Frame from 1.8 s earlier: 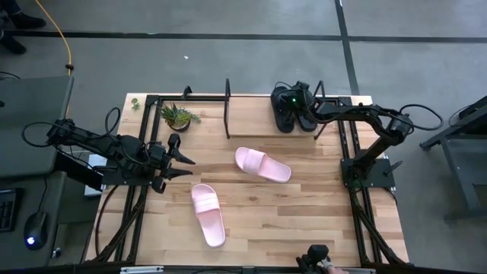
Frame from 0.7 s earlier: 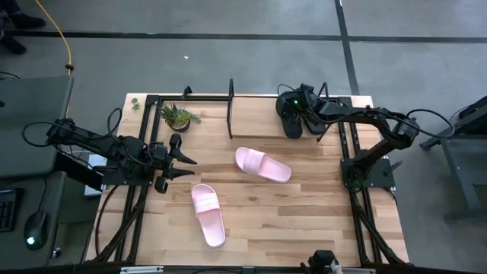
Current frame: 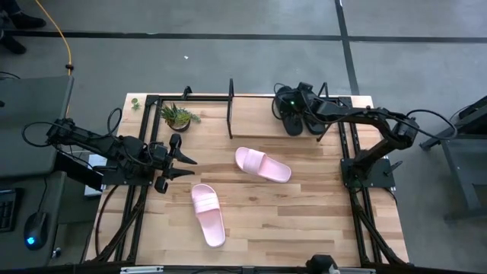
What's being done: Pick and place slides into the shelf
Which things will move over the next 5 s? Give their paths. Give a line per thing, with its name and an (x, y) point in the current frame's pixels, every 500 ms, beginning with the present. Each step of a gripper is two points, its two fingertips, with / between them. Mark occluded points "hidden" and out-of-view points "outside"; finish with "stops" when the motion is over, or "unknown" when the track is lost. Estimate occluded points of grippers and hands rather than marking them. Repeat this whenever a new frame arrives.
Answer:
robot's right gripper: (290, 102)/(292, 95) (292, 101)/(295, 94) (293, 103)/(296, 97) (274, 108)/(277, 101) (273, 108)/(276, 102) (282, 104)/(285, 98) (270, 110)/(272, 104) (254, 130)/(256, 123) (249, 148)/(252, 142) (247, 165)/(250, 158) (249, 168)/(252, 163)

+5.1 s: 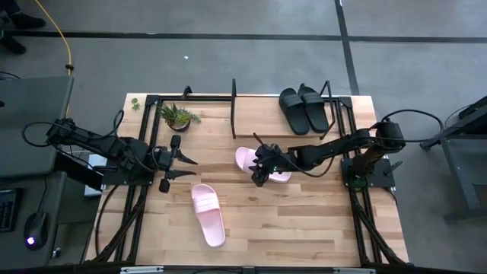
pink slide sandal: (263, 165) (263, 165) (263, 165) (260, 166) (259, 166) (258, 167) (255, 173) (252, 179) (247, 192) (241, 202) (238, 203)
robot's left gripper: (198, 165)/(196, 173) (198, 165)/(196, 172) (198, 163)/(197, 171) (198, 163)/(197, 171) (198, 163)/(197, 171) (198, 163)/(197, 171) (198, 164)/(196, 171) (200, 167)/(198, 174) (209, 175)/(206, 181) (210, 189)/(206, 195) (210, 189)/(207, 197)
robot's right gripper: (249, 168)/(252, 162) (258, 168)/(262, 163) (258, 169)/(262, 164) (248, 175)/(252, 170) (248, 172)/(251, 168) (249, 173)/(249, 173) (248, 178)/(248, 178) (245, 186)/(245, 186) (244, 203)/(244, 203) (244, 213)/(244, 213) (244, 216)/(244, 216)

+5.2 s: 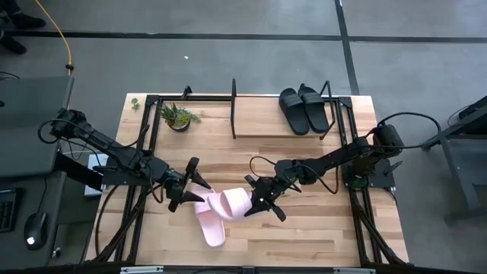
pink slide sandal: (238, 203) (235, 206) (231, 209) (228, 211) (227, 210) (226, 209) (225, 208) (225, 206) (225, 196) (224, 177) (220, 160)
robot's left gripper: (211, 189)/(205, 200) (210, 193)/(204, 204) (218, 197)/(212, 208) (215, 204)/(208, 215) (215, 204)/(208, 215) (217, 207)/(210, 219) (215, 210)/(212, 215) (215, 210)/(213, 214) (219, 199)/(217, 202) (216, 183)/(215, 186) (213, 164)/(213, 167)
robot's right gripper: (244, 216)/(244, 216) (243, 217)/(243, 217) (237, 222)/(237, 222) (236, 220)/(236, 220) (233, 217)/(233, 217) (232, 216)/(232, 216) (232, 215)/(232, 215) (233, 216)/(230, 212) (235, 205)/(234, 199) (237, 190)/(236, 184) (242, 191)/(242, 184)

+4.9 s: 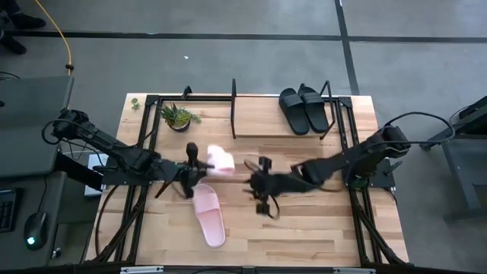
pink slide sandal: (220, 161) (221, 160) (222, 159) (226, 161) (230, 163) (230, 163) (230, 163) (230, 165) (241, 159) (247, 151) (256, 143)
robot's left gripper: (214, 170)/(214, 173) (212, 161)/(212, 164) (214, 164)/(214, 167) (223, 171)/(223, 174) (226, 172)/(226, 175) (226, 172)/(225, 175) (226, 172)/(225, 175) (226, 171)/(225, 176) (225, 164)/(225, 175) (219, 160)/(219, 172) (208, 155)/(209, 166)
robot's right gripper: (242, 187)/(242, 181) (240, 189)/(241, 182) (238, 185)/(239, 176) (235, 188)/(236, 173) (230, 186)/(232, 172) (230, 181)/(233, 168) (231, 179)/(231, 175) (232, 179)/(232, 178) (239, 173)/(239, 173) (245, 166)/(245, 166) (253, 159)/(253, 159)

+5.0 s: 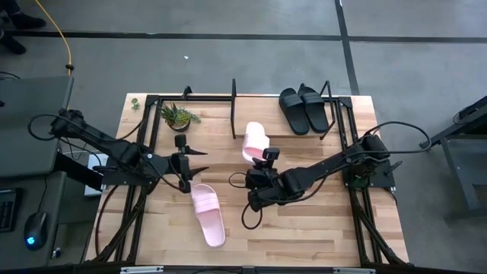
pink slide sandal: (256, 143) (259, 137) (264, 129) (265, 123) (265, 117) (269, 114) (272, 113) stops
robot's left gripper: (208, 155)/(209, 166) (204, 153)/(205, 164) (204, 153)/(205, 163) (202, 148)/(203, 159) (198, 145)/(199, 156) stops
robot's right gripper: (253, 159)/(253, 159) (258, 152)/(258, 151) (264, 147)/(264, 146) (264, 140)/(264, 140) (264, 136)/(264, 136) (268, 133)/(268, 133) (272, 131)/(272, 131) (273, 132)/(273, 130) (275, 133)/(275, 131) (275, 136)/(276, 130) (275, 139)/(277, 131)

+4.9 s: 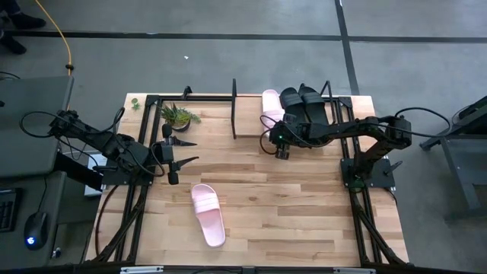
robot's left gripper: (197, 145)/(199, 156) (197, 145)/(199, 156) (197, 145)/(199, 156) (197, 145)/(198, 156) (197, 153)/(197, 163) (196, 167)/(195, 177) (198, 174)/(198, 183) (198, 181)/(198, 189) (199, 189)/(199, 197) (200, 196)/(201, 203) (204, 203)/(204, 210)
robot's right gripper: (275, 139)/(277, 131) (278, 140)/(280, 133) (275, 142)/(277, 135) (267, 150)/(268, 141) (258, 160)/(259, 152) (258, 174)/(259, 165) (259, 183)/(259, 174) (260, 191)/(261, 181) (261, 193)/(261, 184) (260, 193)/(260, 183) (261, 198)/(261, 188)

